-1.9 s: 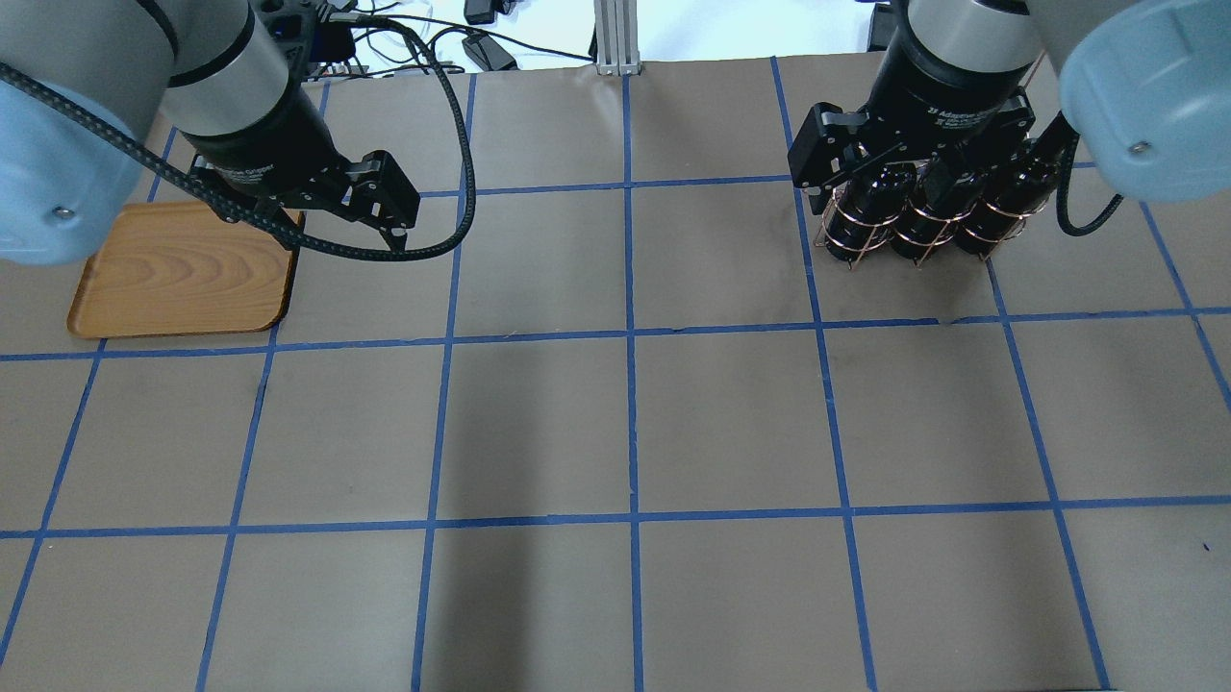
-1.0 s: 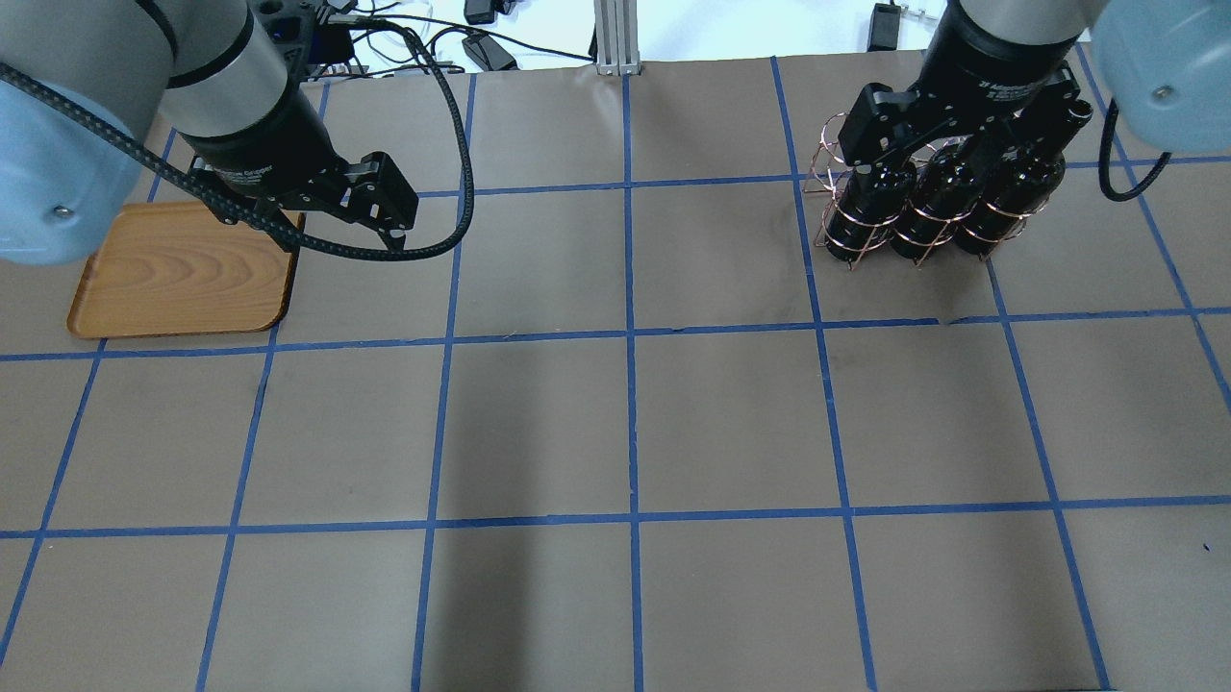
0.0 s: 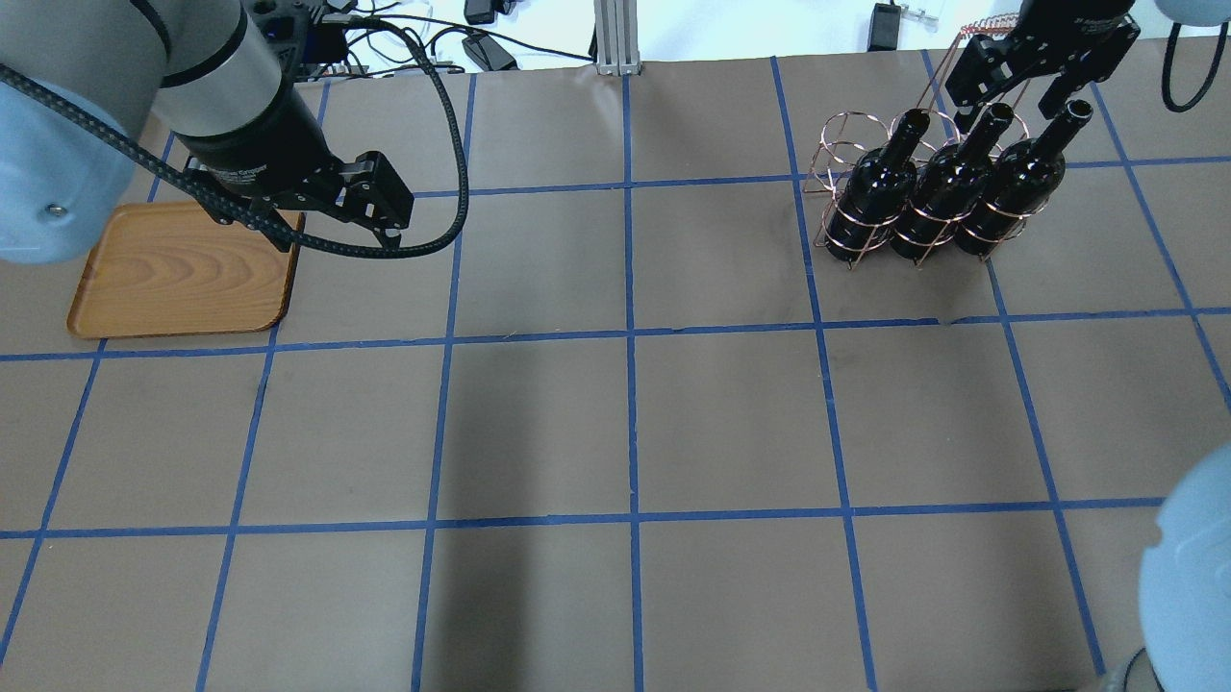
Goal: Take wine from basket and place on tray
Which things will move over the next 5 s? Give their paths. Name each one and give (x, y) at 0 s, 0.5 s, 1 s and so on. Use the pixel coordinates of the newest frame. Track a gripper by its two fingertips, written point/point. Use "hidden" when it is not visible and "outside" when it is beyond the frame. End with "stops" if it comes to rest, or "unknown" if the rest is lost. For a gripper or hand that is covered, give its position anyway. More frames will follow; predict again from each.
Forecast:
dark wine bottle: (948, 186) (948, 186) (948, 186) (961, 165) (983, 148) (967, 184) (849, 262) (711, 274) (589, 279) (504, 297) (470, 302)
robot's left gripper: (293, 243)/(391, 246) (294, 246)/(392, 248) (293, 246)/(392, 249) (294, 246)/(392, 248) (293, 246)/(392, 248) (283, 238)/(381, 240) (237, 222)/(335, 219) (165, 218)/(258, 202) (112, 224)/(205, 204) stops
robot's right gripper: (969, 120)/(1052, 107) (960, 130)/(1034, 119) (966, 137)/(1011, 130) (988, 108)/(1018, 105) (1032, 53)/(1067, 49) (1025, 106)/(1064, 106) (859, 197)/(895, 200) (700, 223)/(734, 229) (571, 231)/(602, 237) (479, 257)/(509, 263) (440, 270)/(471, 276)

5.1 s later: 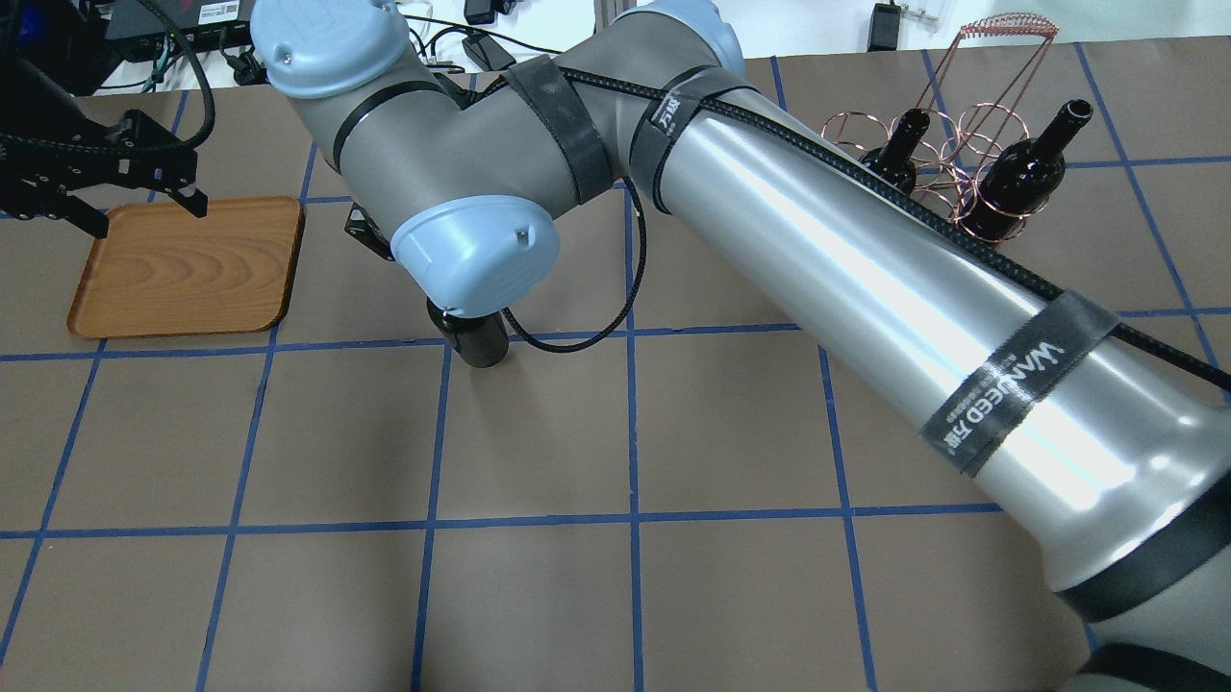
robot's left gripper: (107, 228)/(200, 208) (108, 230)/(201, 210) (108, 230)/(201, 210) (120, 227)/(211, 208) (163, 209)/(254, 197) (242, 199)/(332, 194) (343, 226)/(429, 228) (370, 261)/(451, 266) (379, 276)/(442, 281) (391, 280)/(440, 283) (405, 281)/(433, 282)
robot's right gripper: (435, 267)/(465, 273) (427, 266)/(456, 273) (401, 272)/(458, 289) (379, 252)/(464, 277) (452, 229)/(548, 251) (644, 221)/(750, 225) (817, 199)/(932, 189) (864, 172)/(982, 162) (863, 165)/(983, 155) (858, 175)/(975, 165) (856, 183)/(973, 173)

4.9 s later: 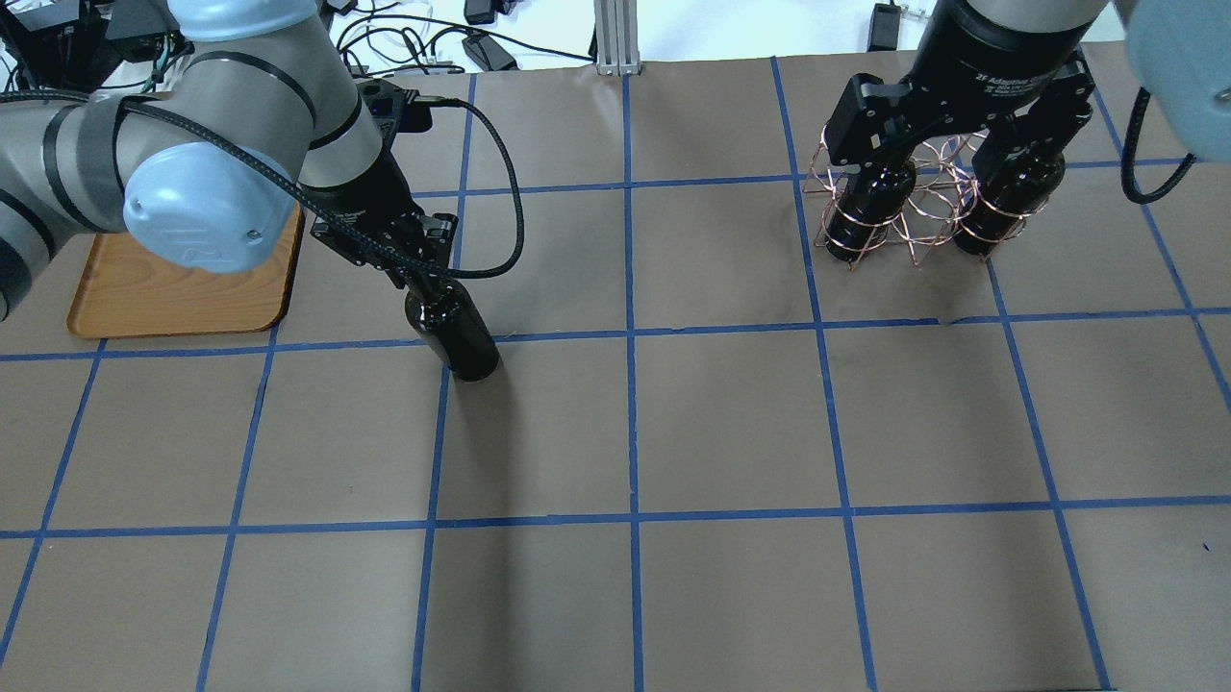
dark wine bottle: (450, 317) (428, 291) (338, 231) (218, 208) (142, 199) (135, 213) stops
robot's left gripper: (404, 282)/(432, 283) (388, 257)/(417, 260) (276, 173)/(306, 178) (105, 143)/(133, 149) (49, 155)/(74, 160) (55, 171)/(80, 176) (51, 174)/(89, 181) (16, 147)/(90, 160) (61, 133)/(155, 138) (173, 136)/(278, 143) (231, 175)/(333, 179)

